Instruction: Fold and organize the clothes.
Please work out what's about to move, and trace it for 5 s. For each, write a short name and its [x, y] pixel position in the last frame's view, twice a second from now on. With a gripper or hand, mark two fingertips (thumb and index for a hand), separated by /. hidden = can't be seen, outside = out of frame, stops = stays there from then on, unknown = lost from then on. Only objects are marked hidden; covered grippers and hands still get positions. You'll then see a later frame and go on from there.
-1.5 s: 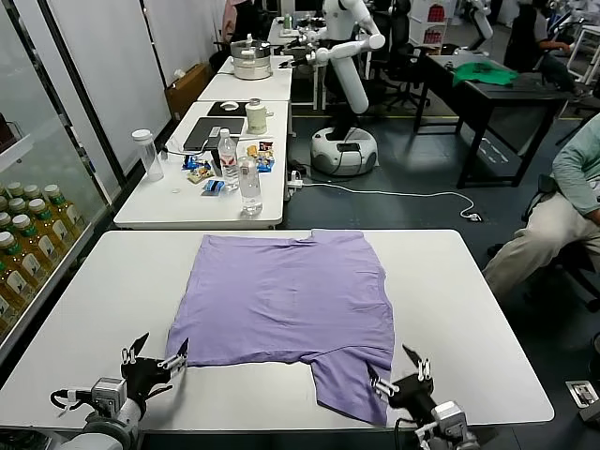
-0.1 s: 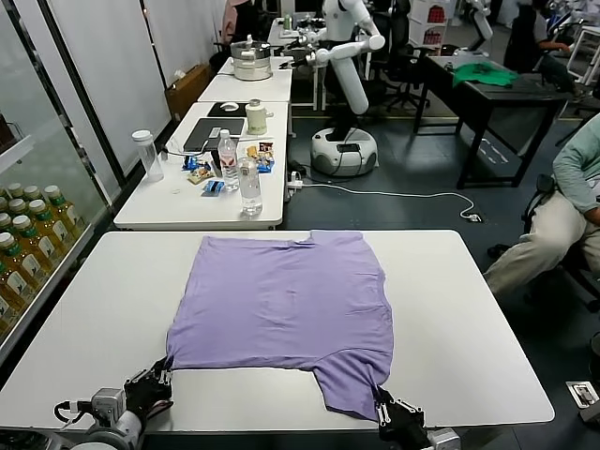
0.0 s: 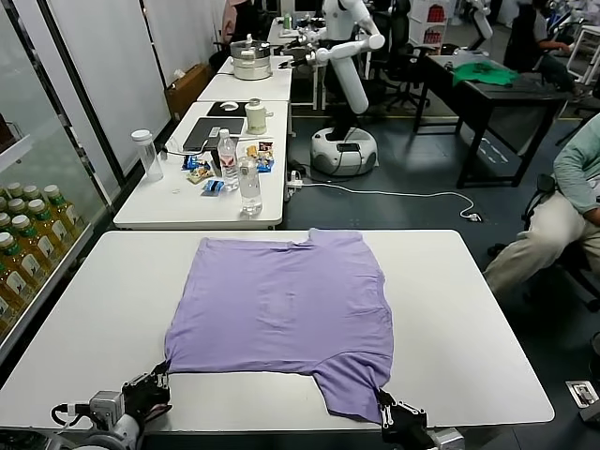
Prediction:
purple T-shirt: [290, 310] [287, 309] [285, 308] [283, 305] [282, 306] [282, 306] [282, 306] [282, 306] [281, 310] [279, 316] [276, 327]
standing person's left hand (as seen in the image): outside outside outside outside outside [560, 66]/[555, 70] [577, 89]/[574, 94] [565, 108]/[560, 114] [531, 115]/[524, 122] [493, 119]/[486, 127] [451, 157]/[443, 166]
robot's left gripper: [166, 367]/[168, 367] [143, 385]/[146, 386] [146, 346]/[148, 346] [158, 325]/[160, 325] [164, 323]/[166, 323] [149, 316]/[168, 318] [137, 330]/[174, 330] [147, 344]/[174, 343] [163, 343]/[168, 342] [154, 340]/[157, 340] [141, 374]/[143, 374]
robot's right gripper: [381, 390]/[378, 391] [388, 384]/[385, 385] [388, 343]/[385, 344] [382, 326]/[380, 327] [380, 327]/[376, 328] [393, 326]/[370, 332] [403, 339]/[367, 349] [387, 351]/[368, 355] [378, 350]/[375, 350] [382, 354]/[379, 355] [380, 381]/[376, 382]

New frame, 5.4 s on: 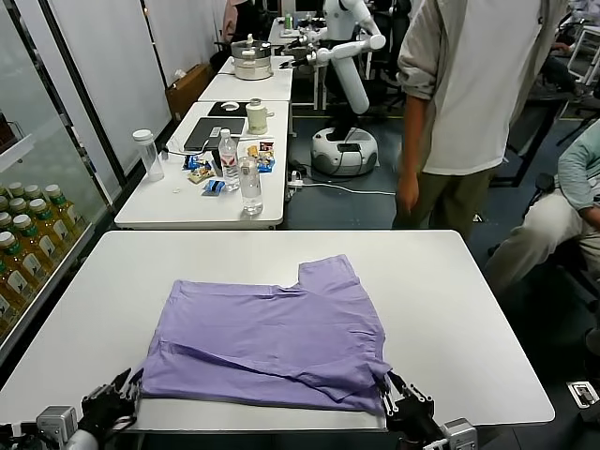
purple T-shirt: [272, 340] [272, 340] [272, 340] [272, 340] [272, 340] [272, 340] [271, 340] [267, 338] [265, 339] [264, 344] [263, 351]
standing person's left hand (as seen in the image): [414, 205]/[407, 215] [468, 217]/[460, 225] [505, 231]/[496, 240] [513, 240]/[503, 250] [506, 244]/[497, 255] [499, 248]/[492, 259] [500, 250]/[492, 261] [506, 250]/[497, 262] [512, 250]/[504, 262] [515, 243]/[506, 253] [516, 230]/[506, 240]
standing person's right hand (as seen in the image): outside [557, 219]/[561, 230] [571, 236]/[575, 248] [577, 243]/[581, 256] [573, 240]/[578, 252] [570, 236]/[574, 248] [569, 233]/[573, 244] [572, 232]/[577, 243] [573, 230]/[579, 240] [565, 221]/[569, 231] [551, 210]/[554, 220]
robot's left gripper: [125, 369]/[142, 368] [120, 322]/[160, 323] [129, 286]/[166, 288] [140, 280]/[172, 283] [148, 281]/[179, 284] [152, 281]/[183, 285] [168, 285]/[183, 287] [174, 284]/[175, 284] [173, 285]/[174, 285] [166, 300]/[168, 300] [162, 308]/[164, 308]
robot's right gripper: [390, 363]/[369, 370] [394, 302]/[356, 311] [367, 257]/[335, 262] [363, 252]/[333, 255] [360, 257]/[331, 259] [361, 258]/[332, 259] [348, 260]/[334, 261] [341, 255]/[339, 255] [351, 259]/[349, 260] [356, 280]/[354, 281] [356, 298]/[353, 298]

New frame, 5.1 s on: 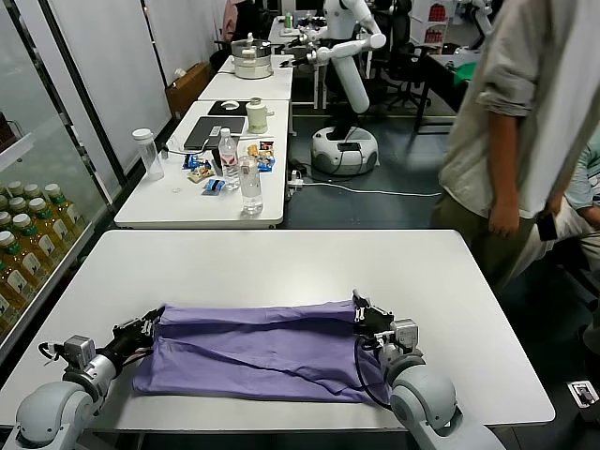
purple T-shirt: [262, 352] [263, 354] [264, 355] [264, 355] [264, 355] [264, 355] [259, 355] [223, 351] [186, 347] [206, 348] [225, 347]
standing person's left hand (as seen in the image): [517, 228]/[506, 237] [421, 195]/[412, 206] [465, 189]/[458, 202] [515, 141]/[507, 163] [486, 161]/[477, 177] [484, 156]/[471, 173] [517, 135]/[507, 154] [525, 170]/[515, 187] [520, 217]/[508, 228] outside outside
standing person's right hand (as seen in the image): [548, 208]/[551, 217] outside outside outside outside outside outside [524, 166]/[528, 176] outside outside outside
robot's left gripper: [162, 310]/[164, 310] [163, 315]/[164, 315] [153, 324]/[164, 326] [133, 317]/[166, 321] [133, 332]/[170, 332] [148, 341]/[174, 339] [166, 341]/[171, 340] [118, 325]/[121, 325] [67, 314]/[70, 314] [161, 305]/[164, 305] [223, 303]/[225, 303]
robot's right gripper: [356, 299]/[353, 300] [358, 305]/[356, 306] [367, 314]/[353, 317] [392, 311]/[356, 319] [394, 310]/[356, 319] [393, 311]/[355, 320] [394, 309]/[355, 319] [387, 303]/[349, 313] [390, 300]/[352, 310] [395, 300]/[357, 310] [398, 300]/[360, 309]

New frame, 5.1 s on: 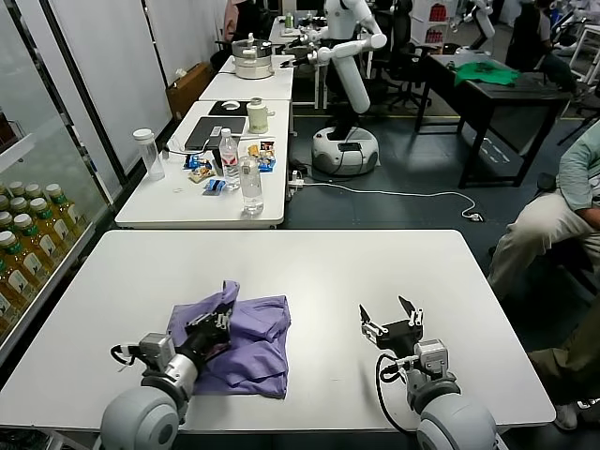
purple T-shirt: [229, 347] [229, 347] [229, 348] [229, 348] [229, 348] [229, 348] [172, 343] [92, 331] [166, 327] [207, 344] [214, 351]
robot's left gripper: [230, 303]/[232, 303] [251, 303]/[265, 304] [181, 312]/[218, 312] [150, 339]/[188, 337] [164, 339]/[189, 337] [180, 345]/[184, 345] [123, 316]/[126, 316] [37, 288]/[40, 288] [194, 305]/[197, 305] [208, 275]/[230, 277] [133, 268]/[178, 276]
robot's right gripper: [399, 300]/[360, 309] [399, 298]/[360, 307] [393, 296]/[354, 306] [396, 297]/[358, 307] [398, 296]/[359, 306] [399, 297]/[360, 306] [398, 296]/[359, 305] [401, 296]/[362, 305] [405, 299]/[366, 308] [403, 295]/[365, 304] [340, 324]/[303, 334]

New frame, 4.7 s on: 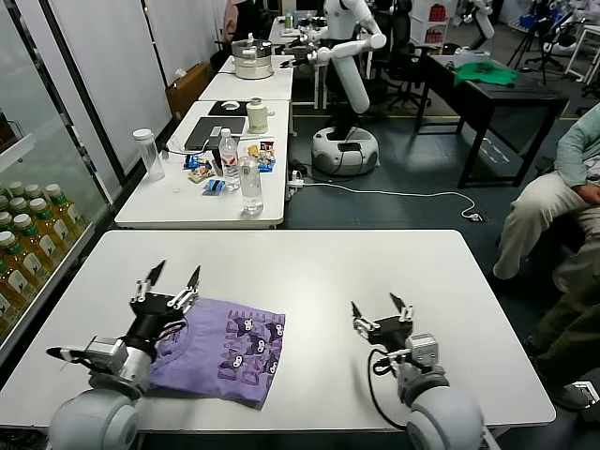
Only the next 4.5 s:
purple T-shirt: [214, 351] [214, 351] [214, 351] [214, 351] [219, 348] [269, 336] [283, 334] stops
robot's left gripper: [166, 266]/[200, 270] [125, 272]/[171, 279] [120, 277]/[165, 284] [122, 280]/[167, 286] [121, 281]/[166, 288] [130, 280]/[173, 288] [142, 279]/[185, 290] [148, 275]/[190, 287] [141, 276]/[183, 287] [141, 271]/[183, 281]
robot's right gripper: [388, 298]/[350, 306] [317, 338]/[281, 349] [295, 352]/[258, 362] [285, 353]/[260, 357] [273, 347]/[269, 348] [321, 311]/[319, 312] [362, 297]/[346, 300] [409, 269]/[372, 276] [414, 262]/[377, 270] [416, 256]/[379, 266]

